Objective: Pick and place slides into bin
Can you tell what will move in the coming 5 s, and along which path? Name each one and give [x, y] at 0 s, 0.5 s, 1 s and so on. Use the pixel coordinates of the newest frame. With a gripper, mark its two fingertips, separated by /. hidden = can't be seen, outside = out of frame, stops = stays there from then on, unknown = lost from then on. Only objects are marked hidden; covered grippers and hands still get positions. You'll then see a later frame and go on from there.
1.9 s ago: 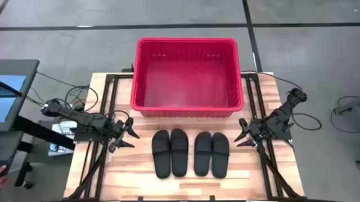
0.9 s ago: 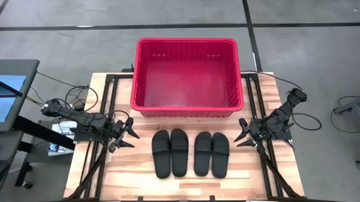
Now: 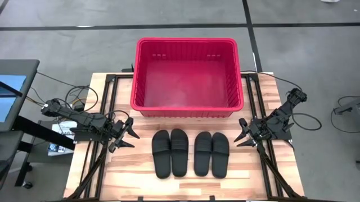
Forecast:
robot's left gripper: [140, 139]/[135, 146] [140, 138]/[135, 146] [141, 134]/[138, 142] [139, 118]/[134, 122] [122, 113]/[111, 116] [125, 155]/[114, 161] [136, 141]/[133, 152] [149, 151]/[148, 162] [160, 170]/[158, 180] [163, 175]/[163, 184] [162, 172]/[162, 181]

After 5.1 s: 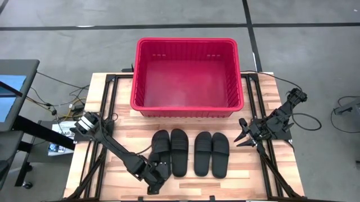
black slide sandal: [161, 154] [160, 156] [159, 159] [158, 161] [159, 163] [158, 158] [155, 126] [145, 68] [150, 38] [163, 45] [168, 58]
robot's left gripper: [162, 173]/[162, 182] [163, 169]/[163, 177] [161, 178]/[161, 178] [160, 186]/[160, 186] [159, 199]/[159, 199] [157, 183]/[157, 183] [151, 150]/[151, 150] [141, 86]/[141, 86] [147, 55]/[147, 55] [164, 60]/[164, 60] [166, 72]/[166, 72]

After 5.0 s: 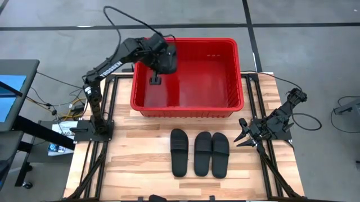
black slide sandal: [168, 58] [166, 71] [165, 78] [165, 81] [164, 83] stops
robot's left gripper: [166, 72]/[166, 72] [165, 85]/[165, 85] [162, 92]/[162, 92] [161, 95]/[161, 95] [161, 95]/[161, 97] [160, 91]/[158, 96] [162, 78]/[161, 84] [163, 65]/[163, 73] [169, 92]/[169, 100] [176, 123]/[176, 131] [180, 147]/[179, 155]

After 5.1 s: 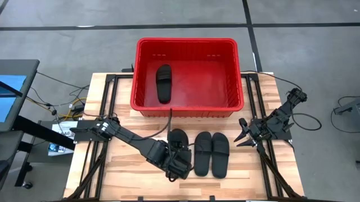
black slide sandal: [179, 152] [179, 152] [179, 152] [179, 152] [179, 152] [179, 152] [179, 153] [175, 157] [167, 166] [165, 172] [167, 161]
robot's left gripper: [181, 148]/[181, 156] [181, 164]/[181, 172] [179, 177]/[178, 185] [181, 170]/[181, 177] [180, 170]/[179, 177] [180, 173]/[180, 174] [179, 175]/[179, 176] [174, 182]/[174, 183] [168, 186]/[168, 187] [165, 192]/[165, 193] [171, 198]/[171, 198]

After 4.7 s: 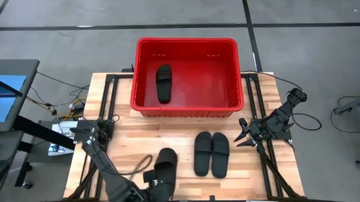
black slide sandal: [165, 174] [168, 153] [171, 132] [172, 105] [173, 69] [174, 64] [174, 64] [172, 67] [174, 72] [177, 77] [178, 80]
robot's left gripper: [167, 194]/[167, 195] [171, 195]/[171, 196] [164, 172]/[164, 173] [166, 126]/[166, 127] [172, 90]/[172, 90] [173, 74]/[173, 75] [176, 82]/[176, 82] [175, 81]/[175, 81] [177, 83]/[177, 84] [178, 90]/[178, 90] [178, 93]/[178, 93]

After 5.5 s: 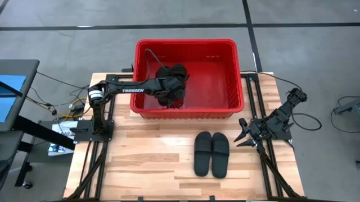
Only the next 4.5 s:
robot's left gripper: [178, 96]/[178, 96] [177, 95]/[177, 97] [177, 95]/[177, 98] [177, 95]/[177, 99] [176, 93]/[177, 99] [175, 85]/[176, 91] [172, 71]/[173, 78] [171, 63]/[173, 71] [155, 65]/[157, 75] [155, 101]/[154, 111]

